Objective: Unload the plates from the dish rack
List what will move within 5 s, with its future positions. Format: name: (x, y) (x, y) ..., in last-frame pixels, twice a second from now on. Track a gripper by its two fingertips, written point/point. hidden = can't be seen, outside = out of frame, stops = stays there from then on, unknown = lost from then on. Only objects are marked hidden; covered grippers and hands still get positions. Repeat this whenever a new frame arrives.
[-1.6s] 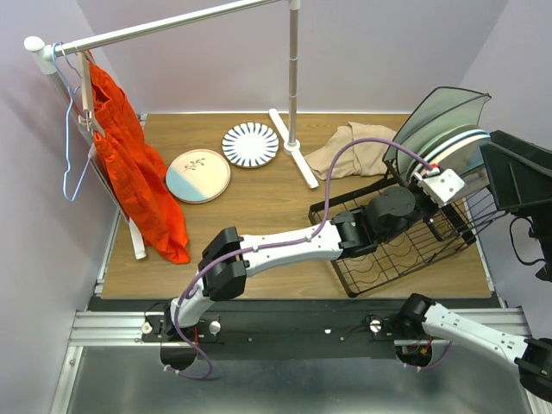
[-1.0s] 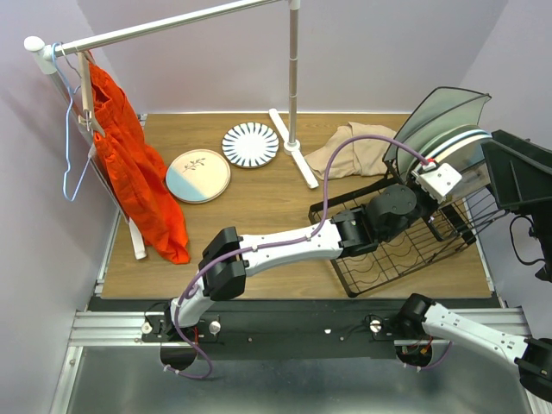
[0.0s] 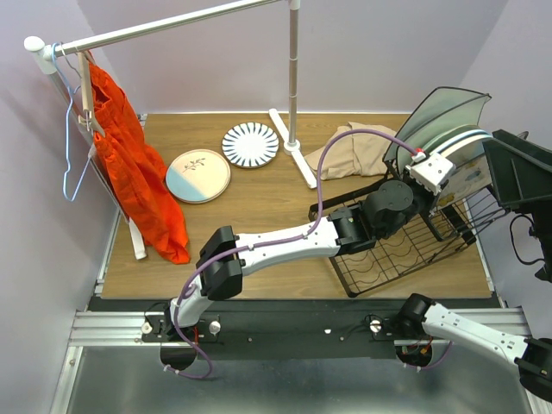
square floral plate: (471, 169) (472, 161) (471, 161) (451, 171) (409, 160) (317, 145) (283, 157) (269, 174) (262, 188) (260, 198) (258, 201)
robot's left gripper: (442, 177)/(447, 180) (441, 166)/(447, 170) (441, 159)/(447, 161) (423, 163)/(428, 164) (378, 152)/(382, 153) (271, 149)/(274, 148) (240, 174)/(243, 173) (240, 186)/(242, 184) (234, 189)/(236, 186) (236, 198)/(238, 195) (234, 202)/(236, 199)
robot's right gripper: (491, 134)/(497, 127) (497, 135)/(502, 127) (512, 134)/(514, 125) (515, 133)/(515, 125) (499, 133)/(501, 126) (404, 128)/(418, 123) (361, 141)/(378, 138) (331, 157)/(350, 156) (354, 157)/(369, 153) (367, 158)/(380, 153) (365, 160)/(379, 155)

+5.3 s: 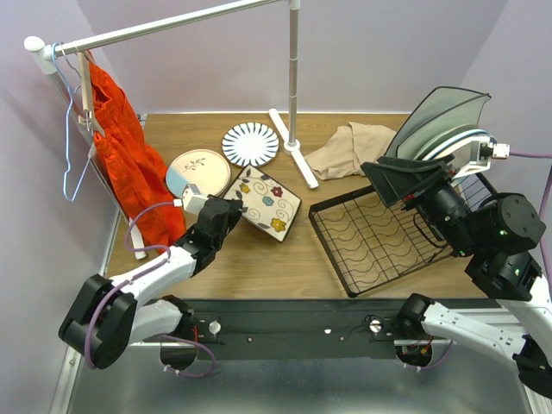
square floral plate: (260, 203) (263, 203) (266, 204) (269, 206) (269, 208) stops
robot's left gripper: (237, 202)/(239, 199) (241, 202)/(243, 199) (244, 205)/(246, 201) (244, 210)/(248, 202) (242, 214)/(247, 204) (240, 217)/(246, 206) (237, 223)/(243, 210) (234, 217)/(243, 202) (232, 223)/(242, 206) (227, 218)/(238, 200) (224, 204)/(236, 186)
robot's right gripper: (364, 160)/(378, 155) (366, 161)/(380, 156) (366, 160)/(381, 156) (367, 160)/(382, 155) (367, 160)/(382, 155) (367, 160)/(382, 155) (367, 160)/(381, 155) (376, 162)/(389, 157) (383, 163)/(396, 159) (381, 163)/(395, 160) (371, 161)/(387, 160)

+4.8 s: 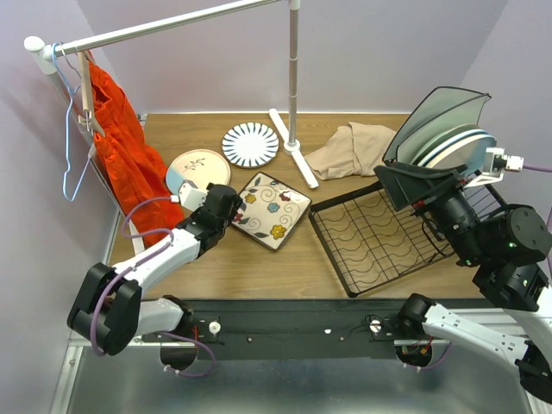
robot's left gripper: (225, 213)/(236, 195) (232, 192)/(247, 178) (282, 173)/(301, 178) (299, 162)/(317, 179) (285, 161)/(306, 179) (270, 165)/(293, 182) (262, 160)/(286, 176) (260, 161)/(285, 176) (264, 161)/(287, 176) (326, 155)/(341, 174) (392, 162)/(406, 179)
robot's right gripper: (377, 163)/(392, 160) (363, 157)/(381, 159) (370, 130)/(395, 134) (426, 130)/(456, 150) (440, 135)/(471, 160) (433, 131)/(468, 155) (428, 132)/(466, 154) (415, 134)/(453, 151) (381, 86)/(426, 99) (352, 76)/(396, 72) (425, 94)/(454, 82)

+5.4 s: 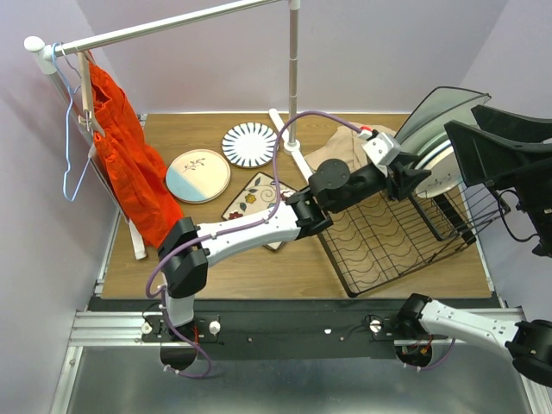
robot's left gripper: (417, 157)/(430, 171) (430, 167)/(442, 179) (436, 167)/(447, 178) (438, 171)/(446, 180) (437, 177)/(437, 177) (431, 170)/(443, 182) (428, 157)/(441, 165) (431, 153)/(445, 161) (433, 158)/(446, 168) (432, 165)/(445, 175) (434, 165)/(444, 174)
robot's right gripper: (450, 117)/(474, 103) (450, 128)/(472, 113) (461, 129)/(482, 113) (466, 127)/(487, 112) (475, 128)/(495, 113) (486, 130)/(506, 115) (498, 131)/(517, 116) (511, 133)/(528, 119) stops

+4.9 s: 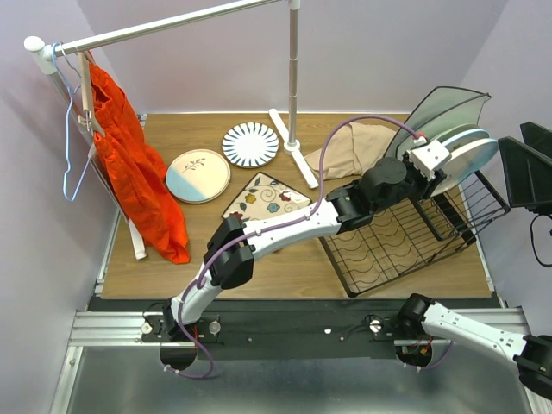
round cream and blue plate: (458, 168) (458, 168) (458, 167) (458, 167) (457, 166) (462, 162) (458, 178) (419, 182) (330, 177) (277, 180) (260, 185)
robot's left gripper: (433, 165)/(444, 174) (437, 168)/(444, 174) (438, 168)/(443, 173) (438, 167)/(443, 172) (437, 165)/(442, 170) (439, 156)/(444, 161) (452, 161)/(458, 167) (418, 166)/(424, 170) (302, 154)/(306, 156) (233, 173)/(238, 173) (236, 170)/(240, 169)
robot's right gripper: (509, 133)/(527, 119) (505, 133)/(524, 119) (506, 134)/(525, 120) (507, 134)/(526, 120) (507, 133)/(527, 120) (501, 130)/(521, 117) (495, 129)/(517, 117) (463, 121)/(486, 111) (366, 127)/(392, 117) (289, 187)/(308, 177) (287, 199)/(301, 192)

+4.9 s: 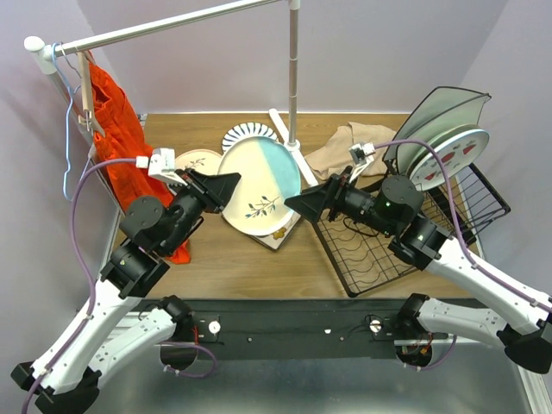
round cream and blue plate: (259, 185) (264, 185) (269, 187) (271, 191) (275, 195) (275, 196) (255, 185) (220, 170) (203, 171) stops
robot's left gripper: (234, 172)/(238, 172) (229, 157)/(233, 157) (245, 168)/(246, 168) (246, 172)/(247, 172) (243, 171)/(245, 170) (221, 159)/(232, 155) (184, 145)/(206, 147) (171, 165)/(197, 174) (171, 175)/(197, 185) (181, 180)/(204, 188) (179, 181)/(203, 190)
robot's right gripper: (286, 198)/(301, 191) (295, 195)/(308, 192) (290, 193)/(299, 189) (292, 192)/(294, 191) (295, 195)/(295, 196) (301, 194)/(302, 195) (275, 183)/(278, 185) (229, 163)/(232, 165) (214, 170)/(217, 171) stops

